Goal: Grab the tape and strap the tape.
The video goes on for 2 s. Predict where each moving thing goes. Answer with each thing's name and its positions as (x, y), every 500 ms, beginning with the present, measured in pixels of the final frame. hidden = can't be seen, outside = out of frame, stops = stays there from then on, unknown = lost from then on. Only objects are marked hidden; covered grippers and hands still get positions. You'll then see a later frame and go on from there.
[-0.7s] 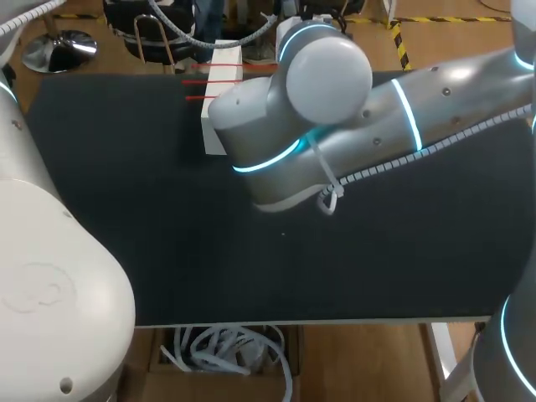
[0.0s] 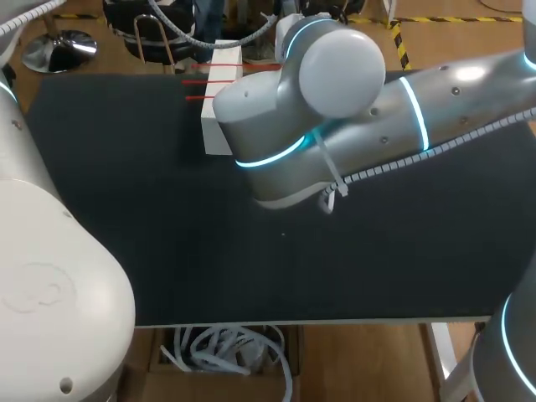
robot's right gripper: (315, 35) (314, 34) (320, 35) (343, 37) (396, 35)

